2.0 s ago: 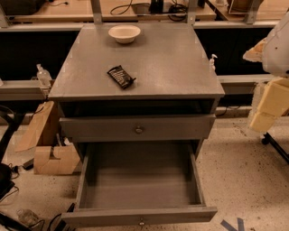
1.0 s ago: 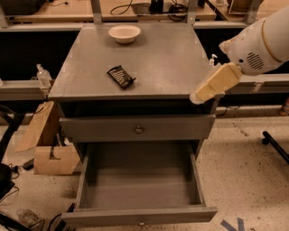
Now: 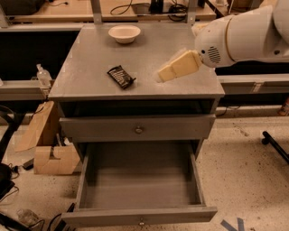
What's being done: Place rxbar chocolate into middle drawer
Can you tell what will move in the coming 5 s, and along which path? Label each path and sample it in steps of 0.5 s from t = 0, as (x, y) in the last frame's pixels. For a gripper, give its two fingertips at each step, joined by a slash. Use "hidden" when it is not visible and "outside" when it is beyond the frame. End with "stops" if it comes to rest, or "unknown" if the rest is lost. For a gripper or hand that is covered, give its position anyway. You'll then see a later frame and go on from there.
black rxbar chocolate bar: (121, 77) (121, 77) (121, 77) (121, 77) (121, 77) (121, 77) (121, 77) (120, 75) (120, 74) (119, 74) (121, 66)
robot gripper with yellow fingers: (157, 80)/(166, 68) (145, 80)/(154, 68) (127, 82)/(137, 72) (122, 86)/(132, 76) (118, 87)/(127, 77) (114, 88)/(123, 78) (112, 88)/(121, 78) (115, 80)/(122, 73) (116, 77)/(123, 70) (116, 77)/(123, 71) (117, 69)/(125, 61)

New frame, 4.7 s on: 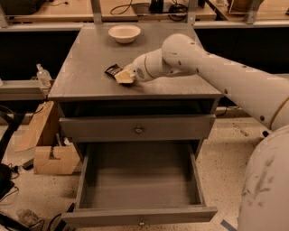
black rxbar chocolate bar: (119, 74) (123, 65) (131, 63) (149, 79) (163, 95) (175, 111) (178, 116) (170, 133) (162, 157) (156, 173) (151, 176)
robot gripper with yellow fingers: (116, 77)/(122, 71) (120, 69)/(128, 60) (129, 68)/(136, 55) (147, 85)/(154, 71) (160, 101)/(167, 88) (172, 117)/(178, 104) (176, 122)/(182, 109) (168, 140)/(173, 126) (161, 164)/(165, 149) (156, 179)/(158, 165) (151, 181)/(154, 169)

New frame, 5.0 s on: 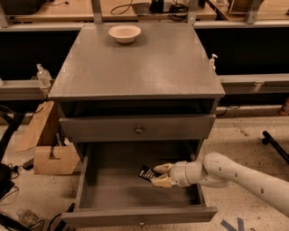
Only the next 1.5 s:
black rxbar chocolate bar: (151, 176) (151, 180) (150, 182) (148, 182)
robot gripper with yellow fingers: (151, 181)/(154, 169) (150, 184)/(153, 173) (149, 185)/(152, 175) (148, 186)/(152, 176)

